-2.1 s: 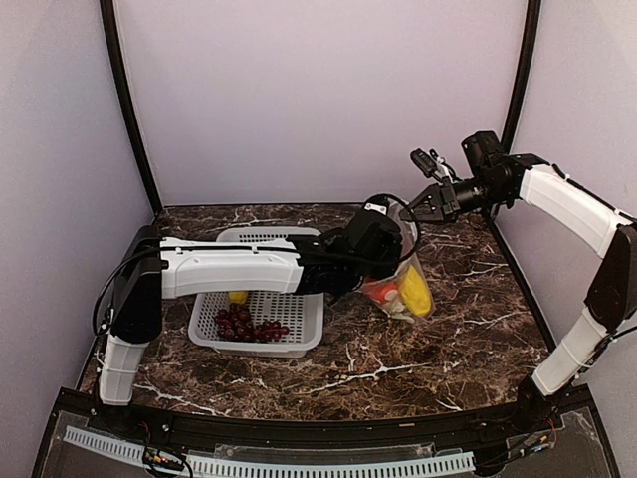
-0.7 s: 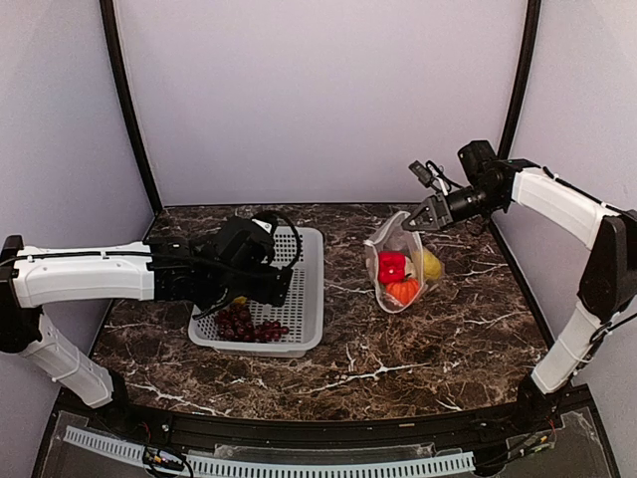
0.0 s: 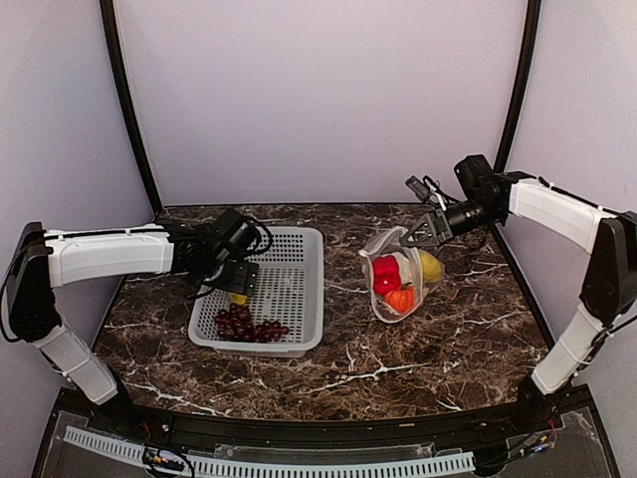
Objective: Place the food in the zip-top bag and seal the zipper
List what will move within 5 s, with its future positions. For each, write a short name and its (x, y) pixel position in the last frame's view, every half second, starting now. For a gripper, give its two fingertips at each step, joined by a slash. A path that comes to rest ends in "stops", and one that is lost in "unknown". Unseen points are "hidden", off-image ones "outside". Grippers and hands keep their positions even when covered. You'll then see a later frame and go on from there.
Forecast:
clear zip-top bag with white dots: (400, 272) (400, 273) (400, 273) (400, 273) (399, 270) (397, 267) (396, 266) (397, 264) (395, 258) (398, 264) (410, 272)
bunch of dark red grapes: (248, 326) (248, 326) (248, 327) (257, 327) (280, 294) (326, 252) (383, 247) (407, 260) (408, 262) (392, 264) (393, 271)
red bell pepper: (386, 274) (388, 275) (388, 275) (389, 275) (387, 273) (383, 272) (381, 272) hidden hidden (380, 258) (395, 272)
yellow lemon-shaped food: (427, 267) (428, 267) (428, 267) (427, 267) (426, 270) (424, 275) (420, 278) hidden hidden (418, 260) hidden
pale green and white cabbage: (400, 269) (401, 269) (401, 269) (402, 269) (403, 273) (402, 279) (390, 286) (371, 295) hidden hidden (411, 299)
robot's left gripper: (214, 274)/(251, 282) (224, 301)/(253, 310) (235, 317)/(260, 331) (253, 323)/(255, 325) (270, 258)/(273, 259) (315, 220)/(318, 220) (389, 218)/(391, 219) (407, 257)/(409, 259) (398, 234)/(401, 235) (390, 243)/(412, 250) (370, 219)/(405, 233)
robot's right gripper: (402, 243)/(402, 243) (404, 243)/(404, 243) (404, 243)/(404, 243) (404, 243)/(405, 243) (405, 240)/(406, 240) (401, 226)/(401, 226) (398, 220)/(398, 221) (401, 219)/(401, 220) (402, 221)/(402, 221) (404, 218)/(404, 218) (404, 212)/(404, 212)

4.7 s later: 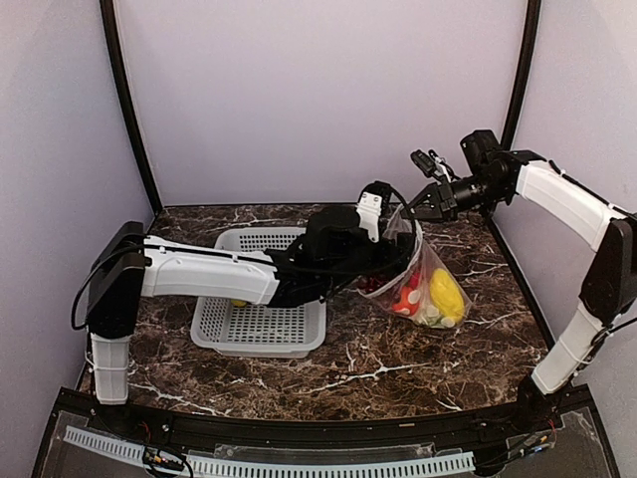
clear zip-top bag with white dots: (416, 277) (405, 268) (401, 259) (401, 259) (405, 258) (415, 257) (422, 262) (418, 265) (412, 262) stops
bunch of dark red grapes: (383, 271) (402, 272) (389, 268) (389, 270) (391, 268) (393, 262) (396, 261) (395, 268) (393, 271) (394, 268) (397, 265)
red bell pepper: (406, 279) (386, 266) (387, 255) (388, 255) (393, 253) (402, 249) (417, 254) (412, 257) (401, 253) (401, 251) (401, 248)
small orange pumpkin: (406, 301) hidden (398, 284) (398, 284) (401, 284) (410, 280) (414, 287) (411, 295) (407, 294) stops
yellow lemon-shaped food: (447, 295) hidden (425, 265) (426, 265) (430, 265) (443, 265) (451, 277) (447, 282) (440, 276) stops
pale green and white cabbage: (429, 312) (394, 288) (406, 278) (408, 278) (412, 276) (423, 273) (431, 284) (430, 292) (424, 290) (422, 288) (417, 288)
robot's left gripper: (388, 227)/(420, 239) (343, 253)/(373, 260) (368, 300)/(392, 301) (371, 308)/(387, 307) (371, 307)/(382, 305) (367, 296)/(374, 294) (383, 272)/(383, 272) (380, 271)/(380, 271) (373, 223)/(383, 222) (351, 281)/(374, 279) (365, 287)/(366, 287)
robot's right gripper: (402, 215)/(403, 215) (404, 216)/(404, 216) (402, 218)/(402, 219) (403, 220)/(403, 220) (404, 218)/(404, 218) (405, 220)/(405, 220) (409, 217)/(409, 217) (412, 217)/(412, 217) (414, 215)/(415, 215) (415, 211)/(415, 211) (415, 217)/(415, 217)

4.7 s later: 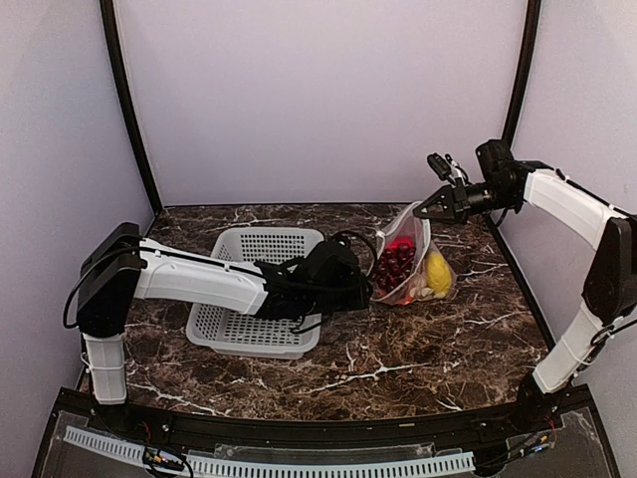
clear zip-top bag with white dots: (412, 261) (413, 256) (413, 252) (422, 257) (423, 262) (422, 265) (422, 265) (422, 265) (423, 265) (424, 268) (419, 270)
bunch of dark red grapes: (394, 268) (400, 262) (405, 256) (411, 263) (410, 269) (408, 274) (408, 274) (408, 274) (409, 274) (410, 276) (406, 279)
yellow corn cob: hidden hidden (240, 284) (240, 284) (240, 284) (240, 284) (245, 280) (303, 283) (403, 292) (410, 288) (404, 267)
small orange pumpkin: (406, 291) (407, 290) (409, 289) (428, 285) (433, 285) (431, 288) (431, 288) (432, 288) (433, 288) (434, 290) (422, 296)
yellow lemon-shaped food: (438, 274) (435, 280) (432, 286) (449, 272) (452, 267) (451, 268) (451, 268) (451, 268) (451, 267) (451, 267) (447, 282)
pale green and white cabbage: (422, 288) (413, 288) (405, 288) (427, 278) hidden hidden hidden hidden hidden hidden hidden
robot's left gripper: (354, 291)/(371, 289) (375, 271)/(376, 271) (382, 243)/(385, 243) (298, 243)/(337, 253) (210, 280)/(243, 285) (229, 280)/(258, 286) (240, 283)/(255, 287) (301, 241)/(318, 243) (408, 292)/(422, 296) (408, 292)/(423, 290) (402, 271)/(416, 263)
robot's right gripper: (415, 213)/(415, 213) (422, 215)/(423, 215) (437, 216)/(438, 215) (427, 213)/(428, 213) (420, 219)/(420, 219) (418, 225)/(419, 225) stops

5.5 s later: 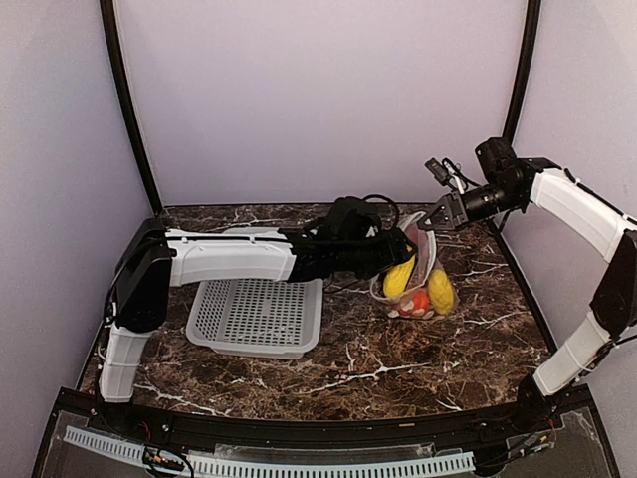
clear zip-top bag with white dots: (414, 271) (413, 273) (418, 282) (415, 287) (415, 290) (414, 289) (401, 284) (382, 281) (382, 283) (382, 285) (392, 302)
bunch of dark red grapes: (402, 280) (410, 279) (417, 287) (415, 293) (413, 296) (412, 296) (405, 298) (395, 298) (396, 300) (397, 303) (403, 302)
yellow corn cob: (399, 272) (402, 282) (410, 295) (408, 303) (405, 306) (407, 304) (409, 290) (404, 277) (405, 278) (405, 282) (405, 283)
red bell pepper: (408, 259) (398, 265) (398, 272) (393, 279) (390, 285) (388, 284) (369, 283) (347, 290) (345, 296) (345, 298) (359, 317)
small orange pumpkin: (415, 302) (422, 302) (430, 311) (426, 318) (426, 323) (426, 323) hidden hidden hidden hidden hidden
yellow lemon-shaped food: (440, 292) (441, 288) (447, 295) (440, 300) (444, 309) (440, 306) (430, 296) hidden hidden hidden hidden
pale green and white cabbage: (416, 306) hidden hidden hidden hidden hidden (378, 311) (363, 315) (366, 320) (365, 321) (384, 336)
robot's left gripper: (390, 262)/(416, 250) (370, 250)/(397, 249) (351, 270)/(362, 292) (374, 268)/(384, 292) (387, 276)/(388, 277) (384, 274)/(384, 275) (367, 255)/(368, 256) (368, 255)/(369, 255) (369, 265)/(369, 266) (367, 267)/(368, 267) (350, 258)/(367, 276)
robot's right gripper: (419, 225)/(420, 225) (424, 225)/(424, 225) (428, 236)/(428, 236) (426, 245)/(426, 245) (422, 248)/(422, 248) (428, 233)/(430, 228) (435, 317)/(431, 298) (422, 310)/(421, 287) (420, 284)/(420, 258) (419, 295)/(419, 277) (417, 263)/(417, 262)

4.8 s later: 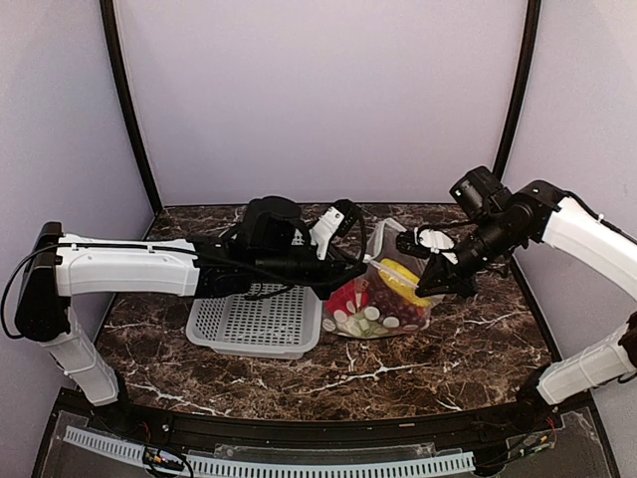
clear zip-top bag with white dots: (381, 286) (404, 320) (408, 330) (408, 332) (408, 330) (409, 322) (400, 310) (405, 320) stops
bunch of dark red grapes: (396, 304) (410, 300) (410, 308) (407, 306) (407, 305) (406, 303) (401, 287) (413, 302) (413, 303) (413, 304) (409, 307)
yellow corn cob: (404, 283) (405, 284) (407, 292) (408, 294) (408, 293) (408, 287) (403, 273) (414, 286) (413, 288) (413, 288) (418, 291)
red bell pepper: (345, 298) (374, 339) (374, 346) (373, 346) (374, 345) (379, 339) (373, 327) (369, 335) (367, 337) (366, 337) (362, 332)
small orange pumpkin: hidden (435, 321) (436, 330) (428, 323) (429, 322) (435, 318) (428, 316) (433, 329) (431, 331) (429, 332) (428, 335)
pale green and white cabbage: (365, 322) (406, 352) (409, 360) (407, 357) (408, 357) (413, 355) (402, 346) (398, 355) (397, 356) (396, 356) (389, 356)
robot's left gripper: (365, 269)/(366, 270) (348, 251)/(369, 271) (350, 276)/(378, 290) (358, 289)/(376, 293) (378, 284)/(384, 286) (372, 276)/(372, 277) (374, 259)/(374, 260) (389, 279)/(389, 280) (391, 285)/(391, 286) (390, 282)/(390, 283) (383, 272)/(388, 284)
robot's right gripper: (419, 294)/(418, 291) (420, 267)/(420, 265) (419, 280)/(419, 279) (407, 277)/(407, 276) (407, 277)/(407, 276) (419, 263)/(419, 262) (418, 250)/(421, 235) (401, 257)/(399, 236) (398, 272)/(392, 255) (390, 278)/(386, 269) (387, 273)/(386, 271)

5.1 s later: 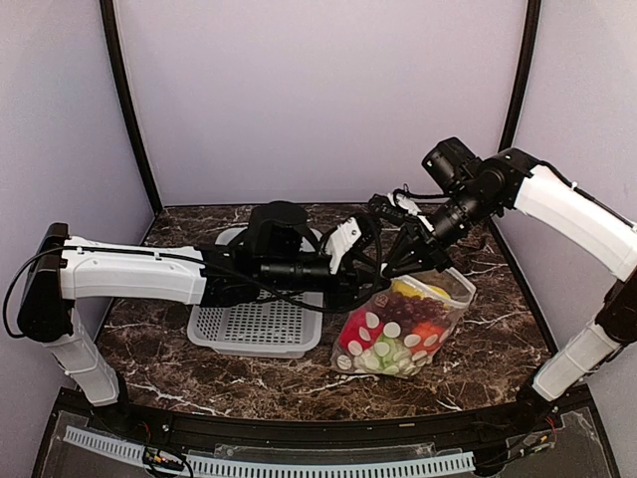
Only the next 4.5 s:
clear zip-top bag with white dots: (403, 323) (401, 321) (395, 315) (391, 303) (394, 299) (397, 302) (400, 300) (403, 305) (406, 313) (408, 322)
bunch of dark red grapes: (408, 309) (410, 307) (409, 303) (407, 295) (410, 291) (413, 295) (415, 294) (416, 298) (415, 305) (414, 313)
yellow corn cob: (420, 292) (424, 291) (420, 288) (418, 279) (423, 275) (427, 280) (429, 280) (432, 294) (434, 319) (436, 345)
red bell pepper: (360, 330) (358, 327) (352, 322) (350, 311) (357, 304) (359, 309) (361, 307) (367, 305) (374, 305) (381, 304)
small orange pumpkin: (427, 337) (426, 337) (421, 333) (417, 321) (421, 314) (425, 319) (425, 318) (429, 319) (435, 322) (441, 324)
pale green and white cabbage: (386, 356) (385, 353) (382, 347) (379, 334) (383, 327) (385, 331) (385, 329) (390, 321) (396, 306) (402, 292)
robot's left gripper: (383, 270)/(389, 284) (384, 279)/(384, 280) (363, 269)/(364, 270) (352, 267)/(353, 267) (352, 264)/(352, 265) (353, 266)/(353, 267) (354, 266)/(354, 267) (371, 239)/(372, 240) (342, 261)/(358, 279) (274, 180)/(312, 194)
robot's right gripper: (385, 275)/(384, 272) (385, 274)/(385, 271) (391, 266)/(390, 263) (420, 266)/(420, 264) (448, 263)/(449, 260) (466, 268)/(467, 266) (474, 270)/(475, 267) (474, 248)/(475, 245) (474, 285)/(476, 274) (474, 229)/(493, 205)

